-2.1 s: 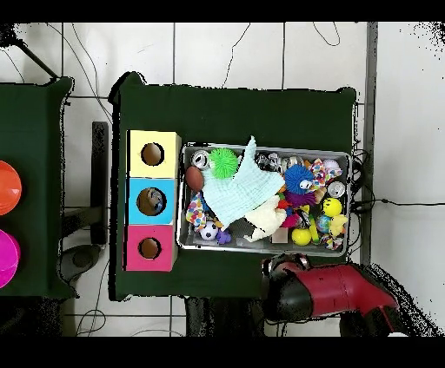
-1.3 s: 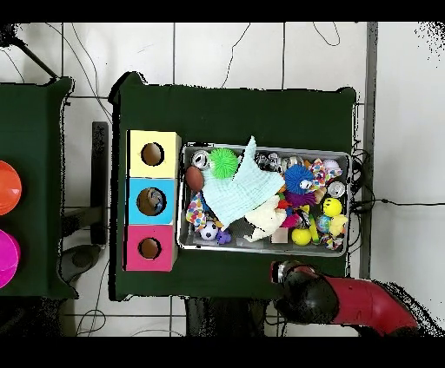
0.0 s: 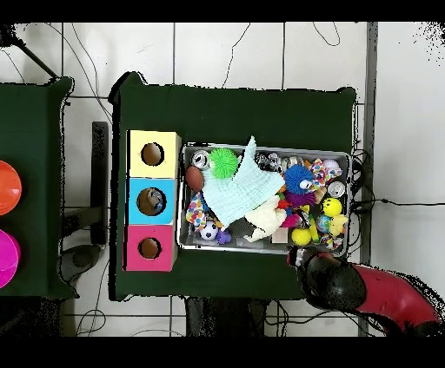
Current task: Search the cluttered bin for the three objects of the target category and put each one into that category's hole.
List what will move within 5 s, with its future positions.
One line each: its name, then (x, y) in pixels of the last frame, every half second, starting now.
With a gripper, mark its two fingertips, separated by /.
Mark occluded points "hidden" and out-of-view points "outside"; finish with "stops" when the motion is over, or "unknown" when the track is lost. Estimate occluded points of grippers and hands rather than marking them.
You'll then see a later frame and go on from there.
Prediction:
gripper: (298, 248)/(311, 251) (308, 238)/(322, 241) (308, 219)/(322, 220) (307, 212)/(320, 213) (309, 215)/(323, 216) (314, 222)/(328, 223) (314, 232)/(328, 233) (315, 224)/(328, 225) (322, 223)/(322, 223) stops

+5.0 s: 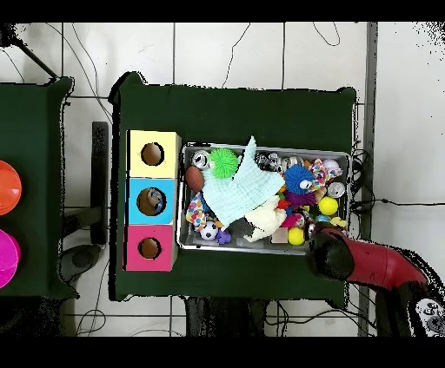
gripper: (325, 224)/(325, 224) (323, 226)/(326, 227) (319, 230)/(333, 233) (310, 234)/(323, 236) (311, 229)/(323, 231) (312, 229)/(325, 231) (318, 228)/(331, 230) (317, 227)/(330, 230) (315, 228)/(328, 230) (322, 228)/(326, 228) (329, 229)/(329, 229)

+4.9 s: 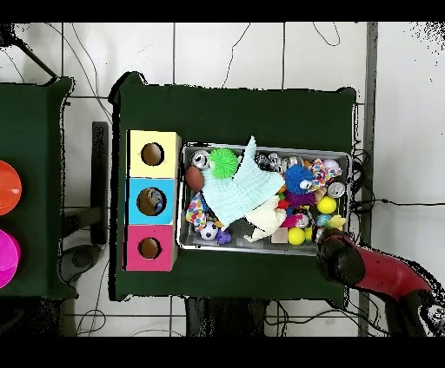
gripper: (329, 229)/(329, 229) (326, 228)/(330, 229) (318, 224)/(331, 226) (326, 224)/(326, 224) (329, 225)/(329, 225) (334, 224)/(334, 224) (339, 220)/(342, 221) (334, 216)/(347, 219) (327, 215)/(340, 219) (316, 215)/(329, 217) (315, 214)/(315, 214)

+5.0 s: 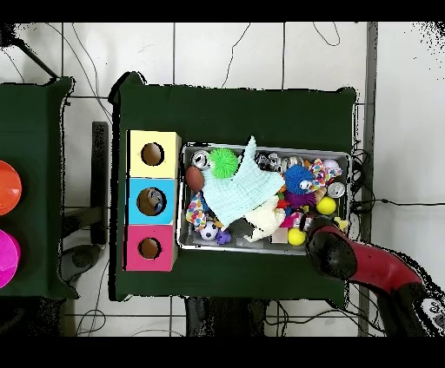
gripper: (315, 214)/(315, 214) (314, 208)/(319, 209) (317, 204)/(330, 206) (316, 209)/(329, 212) (310, 213)/(323, 215) (311, 214)/(324, 216) (311, 214)/(324, 217) (320, 218)/(333, 222) (323, 221)/(336, 225) (321, 221)/(334, 224) (319, 222)/(331, 225)

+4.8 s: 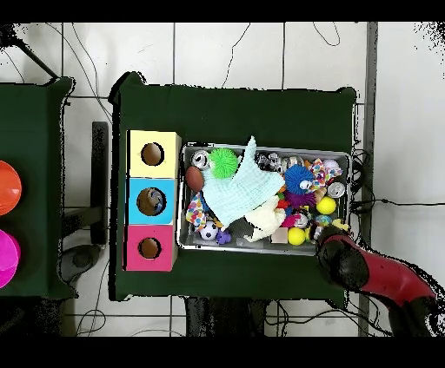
gripper: (319, 222)/(332, 225) (318, 222)/(331, 225) (329, 223)/(329, 223) (329, 223)/(329, 223) (328, 221)/(328, 221) (327, 217)/(327, 217) (325, 216)/(335, 219) (326, 217)/(339, 221) (322, 217)/(334, 221) stops

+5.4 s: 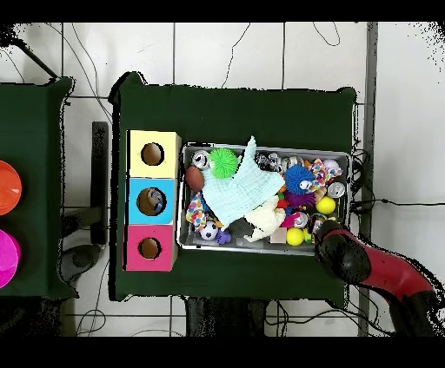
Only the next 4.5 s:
gripper: (321, 217)/(323, 217) (319, 215)/(319, 215) (319, 213)/(319, 213) (322, 210)/(322, 210) (322, 209)/(332, 212) (324, 213)/(337, 216) (324, 213)/(336, 217) (317, 217)/(330, 220) (313, 222)/(325, 224) (313, 227)/(326, 229)

